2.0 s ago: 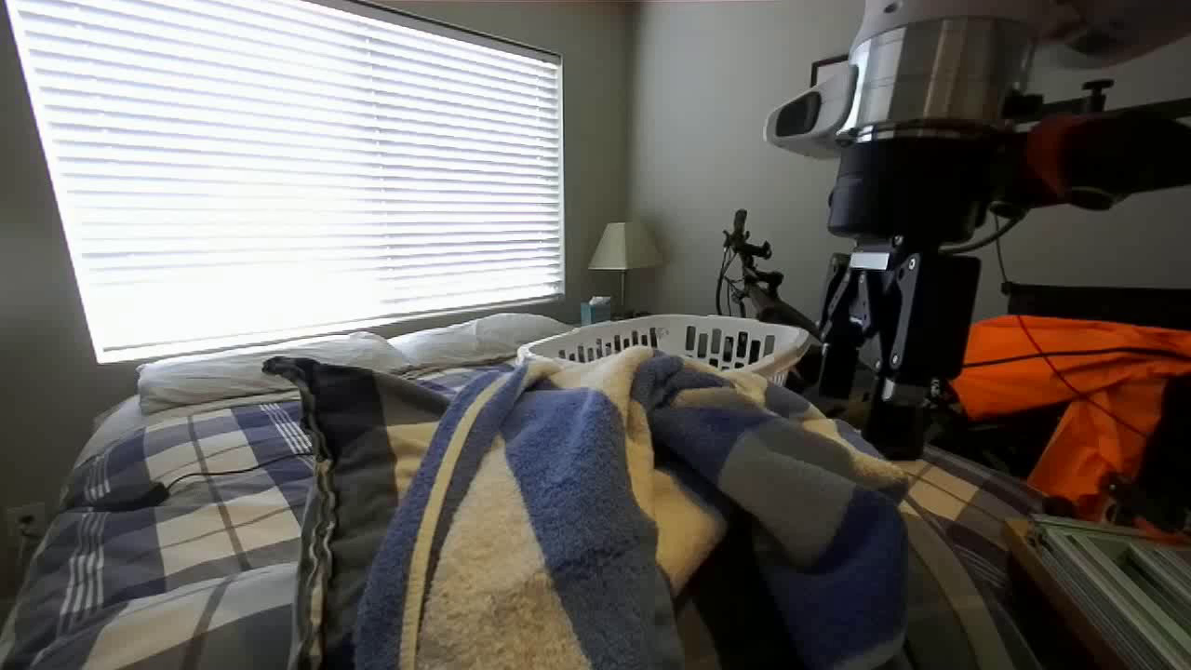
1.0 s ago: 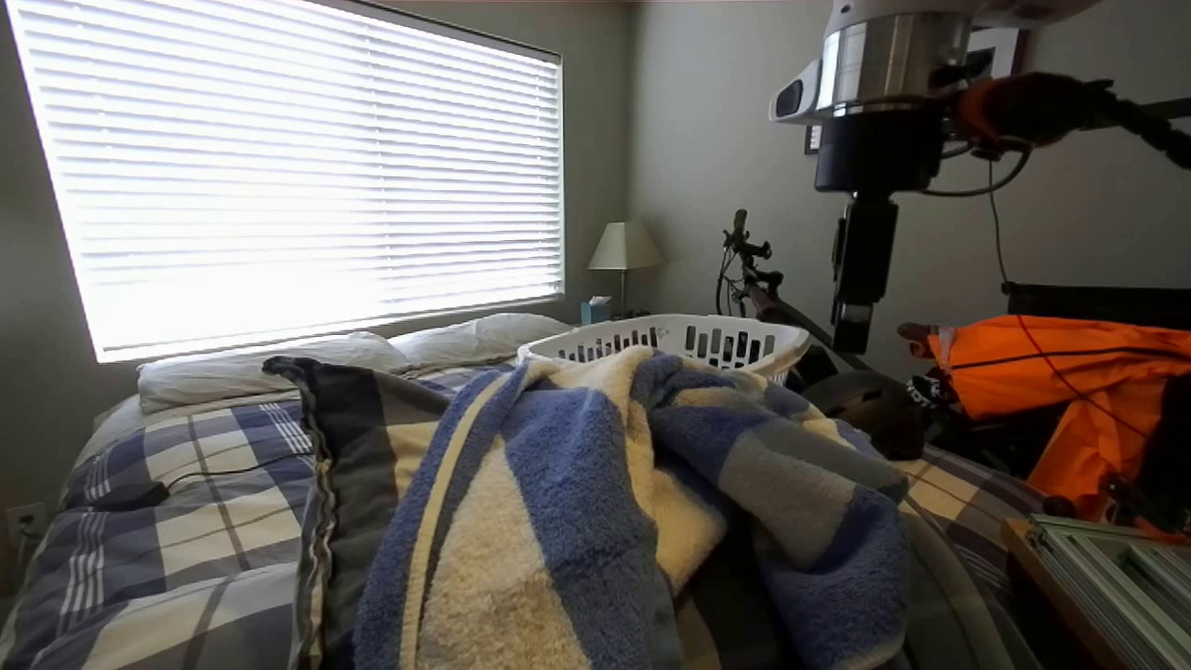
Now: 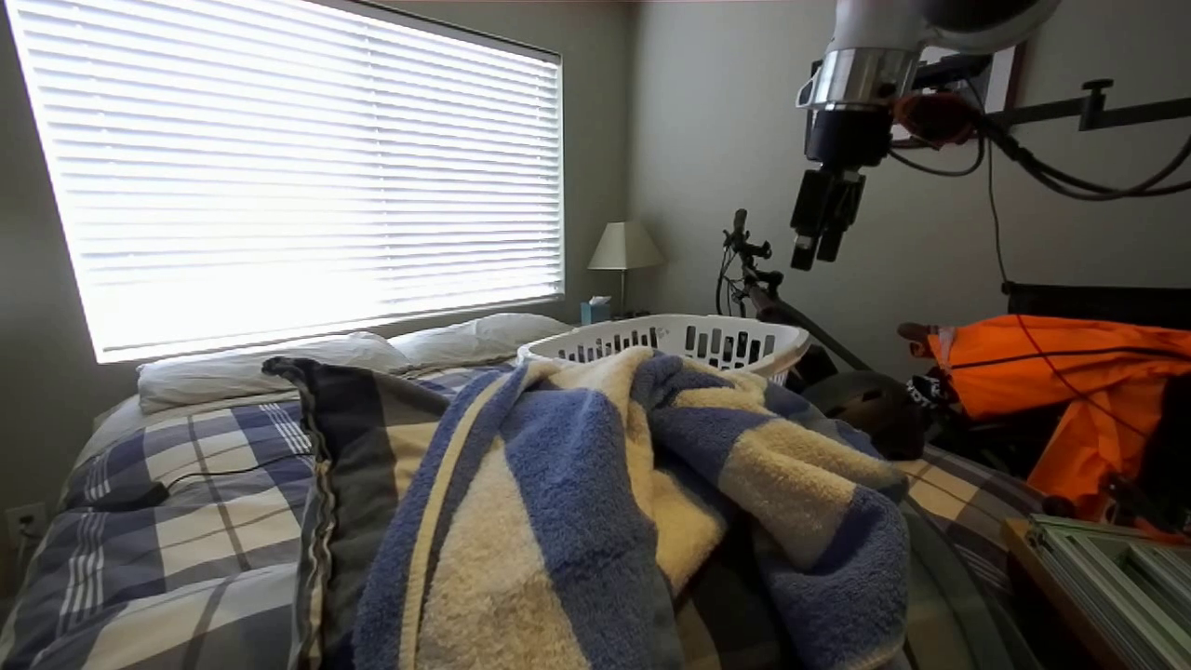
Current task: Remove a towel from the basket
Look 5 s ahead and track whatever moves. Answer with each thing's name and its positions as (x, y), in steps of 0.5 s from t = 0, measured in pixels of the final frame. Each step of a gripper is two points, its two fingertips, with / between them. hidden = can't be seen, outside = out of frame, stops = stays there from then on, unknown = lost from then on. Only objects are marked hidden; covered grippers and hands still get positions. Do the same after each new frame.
gripper: (825, 260)/(802, 269) (822, 274)/(798, 284) (814, 271)/(785, 277) (771, 271)/(737, 274) (735, 312)/(700, 318) (720, 346)/(685, 355) (705, 380)/(671, 391) (696, 402)/(663, 414) (699, 411)/(666, 427) (701, 419)/(679, 432) (695, 416)/(689, 419)

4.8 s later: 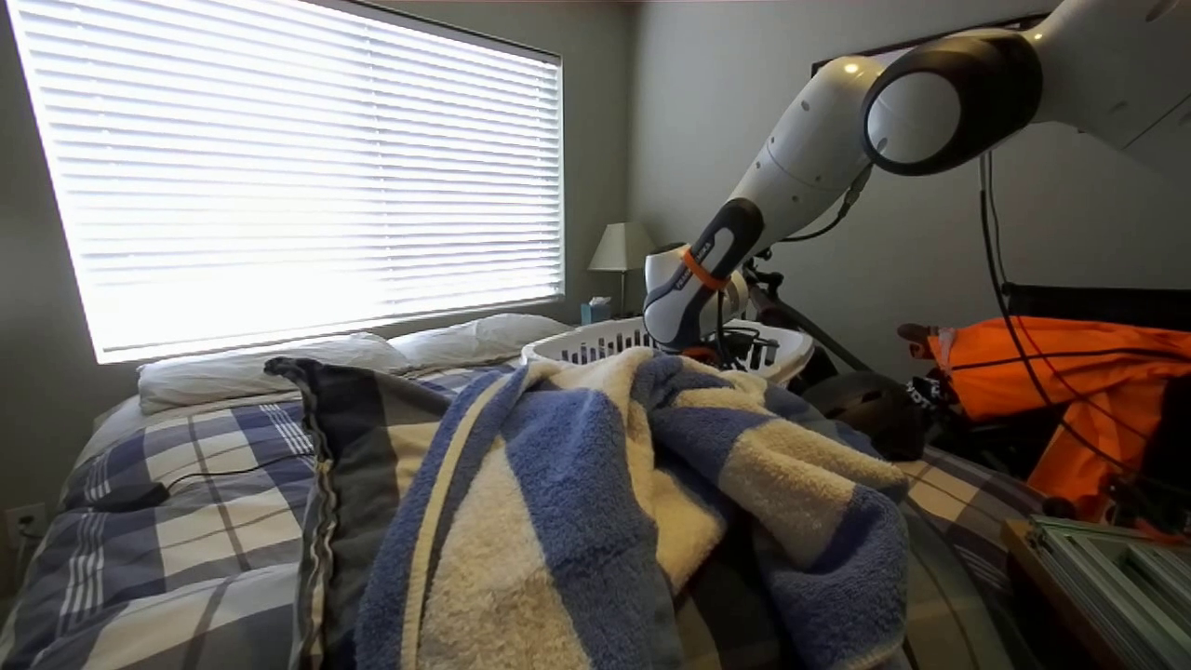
white towel: hidden hidden (651, 381) (651, 341) (651, 301) (659, 275) (670, 258) (671, 253) (621, 245) (550, 289) (480, 399)
gripper: (698, 418)/(686, 426) (689, 396)/(686, 397) (664, 323)/(661, 324) (659, 266)/(655, 266) (656, 187)/(652, 186) (688, 141)/(687, 137) (705, 112)/(705, 106) (705, 113)/(705, 107) (638, 102)/(638, 95) (502, 81)/(503, 72) (549, 111)/(557, 79)

